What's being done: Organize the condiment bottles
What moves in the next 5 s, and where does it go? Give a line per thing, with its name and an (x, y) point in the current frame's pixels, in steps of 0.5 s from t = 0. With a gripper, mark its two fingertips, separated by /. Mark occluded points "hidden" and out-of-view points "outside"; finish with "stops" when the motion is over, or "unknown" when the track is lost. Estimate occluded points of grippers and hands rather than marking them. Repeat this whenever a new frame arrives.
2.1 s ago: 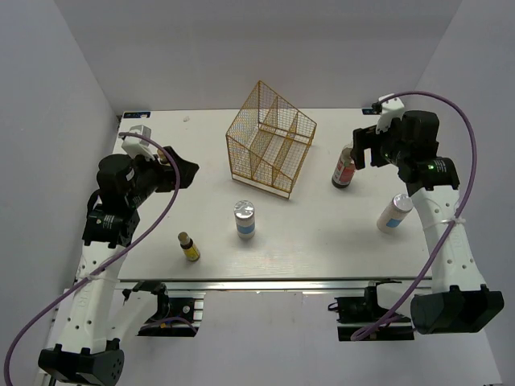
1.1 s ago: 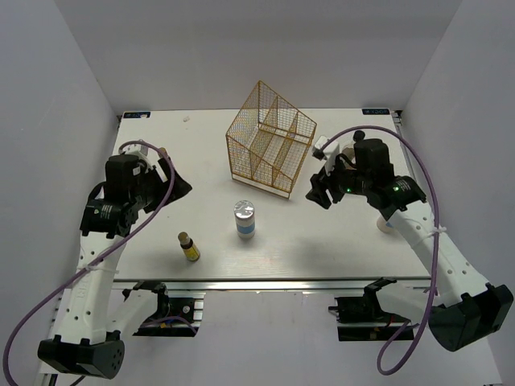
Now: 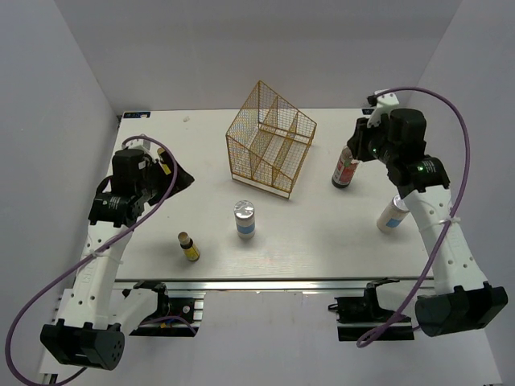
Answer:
tall red-label bottle with black cap: (346, 165) (346, 165) (346, 165) (346, 165) (346, 147) (322, 120) (288, 110) (269, 103) (259, 101) (254, 108) (248, 124)
robot's right gripper: (348, 143)/(355, 141) (356, 143)/(379, 142) (348, 146)/(369, 144) (350, 142)/(360, 141) (349, 136)/(359, 134) (331, 84)/(341, 80) (274, 79)/(283, 73) (253, 64)/(263, 57) (244, 65)/(253, 58) (235, 67)/(244, 60) (235, 91)/(243, 85)

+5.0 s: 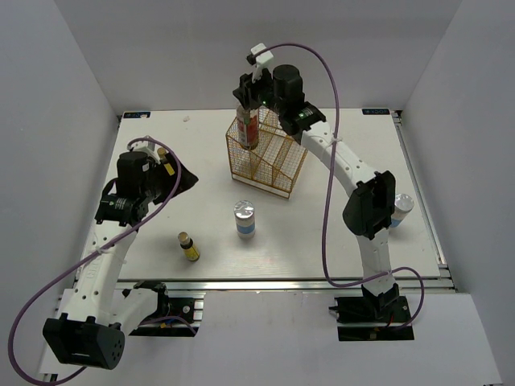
tall red-label bottle with black cap: (248, 124) (251, 138) stops
white shaker with blue label: (245, 220) (245, 220) (245, 220) (245, 220) (245, 220) (245, 220) (246, 220) (269, 195) (296, 146) (283, 120) (290, 121)
robot's left gripper: (175, 188)/(196, 178) (175, 189)/(196, 179) (185, 183)/(205, 176) (223, 187)/(238, 188) (235, 210)/(262, 216) (229, 209)/(256, 214) (237, 208)/(257, 212) (249, 196)/(268, 201) (287, 131)/(307, 137) (272, 100)/(292, 104) (280, 99)/(299, 103)
robot's right gripper: (235, 91)/(243, 85) (242, 111)/(249, 107) (237, 107)/(252, 98) (268, 83)/(277, 77) (321, 150)/(339, 139) (328, 158)/(347, 148) (330, 157)/(348, 147) (344, 151)/(347, 150) (353, 146)/(355, 145) (356, 148)/(358, 147) (358, 150)/(360, 149)

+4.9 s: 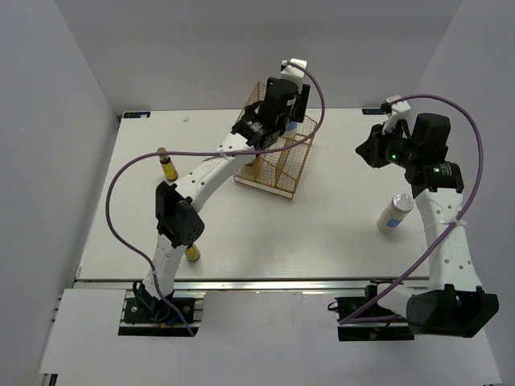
white shaker with blue label: (290, 121) hidden hidden hidden hidden (278, 142) stops
white shaker with blue label: (394, 213) (394, 213) (394, 213) (394, 213) (394, 213) (394, 213) (394, 213) (394, 213) (394, 213) (394, 213) (371, 186)
robot's left gripper: (279, 98)/(299, 103) (278, 97)/(296, 102) (274, 113)/(291, 118) (273, 122)/(290, 127) (268, 123)/(291, 130) (269, 100)/(295, 105) (228, 145)/(253, 148) (218, 176)/(243, 179) (219, 178)/(245, 181) stops
robot's right gripper: (357, 149)/(358, 148) (359, 154)/(361, 153) (359, 154)/(362, 153) (358, 155)/(365, 153) (350, 160)/(369, 153) (361, 155)/(363, 155) (373, 170)/(403, 164) (385, 203)/(413, 198) (393, 205)/(422, 201) (392, 205)/(412, 202) (382, 190)/(400, 186)

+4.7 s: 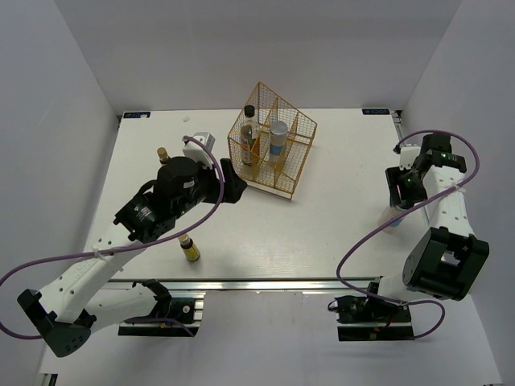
white shaker with blue label: (394, 213) (358, 171) (317, 145) (284, 134) (273, 136) (273, 145) (272, 157) stops
robot's left gripper: (220, 180)/(245, 183) (217, 182)/(242, 184) (208, 183)/(235, 182) (199, 192)/(225, 188) (194, 202)/(220, 196) (192, 205)/(218, 199) (188, 211)/(215, 204) (183, 222)/(211, 213) (173, 220)/(189, 214) (155, 206)/(183, 192) (144, 208)/(169, 191)
robot's right gripper: (392, 205)/(411, 202) (366, 165)/(383, 158) (310, 125)/(323, 114) (284, 115)/(297, 104) (266, 122)/(277, 110) (266, 130)/(277, 119) (265, 149)/(275, 138) (264, 143)/(276, 129) (263, 182)/(262, 169) (219, 254)/(214, 232) (191, 256)/(192, 235)

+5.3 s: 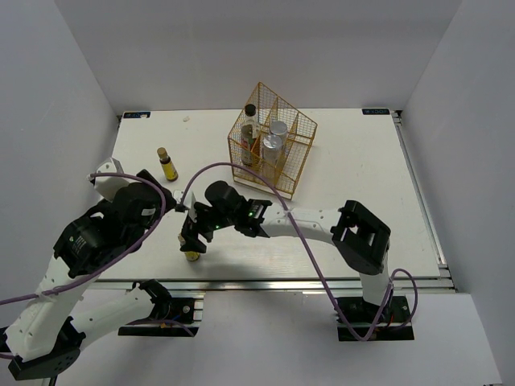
small yellow-label bottle: (189, 247) (189, 247) (205, 237) (265, 159) (319, 126) (309, 124) (299, 139) (296, 146) stops
robot's left gripper: (143, 209)/(168, 191) (142, 210)/(168, 193) (144, 210)/(167, 194) (160, 205)/(182, 192) (167, 203)/(193, 190) (170, 204)/(196, 192) (171, 206)/(198, 194) (173, 205)/(199, 194) (174, 198)/(201, 188) (157, 191)/(179, 181) (153, 165)/(173, 158)
robot's right gripper: (180, 249)/(183, 228) (177, 243)/(178, 233) (195, 227)/(196, 218) (258, 145)/(261, 136) (315, 106)/(322, 102) (305, 103)/(311, 100) (293, 119)/(298, 115) (290, 133)/(300, 126) (295, 119)/(309, 108) (317, 124)/(328, 112) (311, 153)/(320, 140)

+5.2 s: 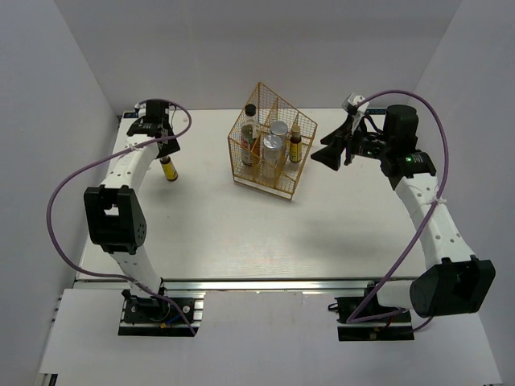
small yellow-label bottle: (167, 165) (167, 165) (169, 166) (174, 178) (222, 195) (281, 163) (293, 148) (292, 155) (287, 168) stops
robot's left gripper: (150, 159)/(169, 152) (156, 156)/(170, 152) (159, 154)/(168, 152) (164, 168)/(173, 165) (211, 177)/(220, 177) (276, 139)/(285, 142) (288, 131)/(297, 134) (292, 137)/(300, 141) (287, 153)/(295, 157) (285, 148)/(301, 156) (276, 122)/(304, 132)
robot's right gripper: (311, 154)/(320, 141) (311, 154)/(320, 141) (311, 154)/(321, 141) (318, 146)/(319, 145) (324, 137)/(324, 137) (347, 130)/(347, 130) (353, 133)/(353, 133) (351, 137)/(351, 137) (351, 139)/(351, 139) (350, 142)/(350, 142) (339, 151)/(358, 141)

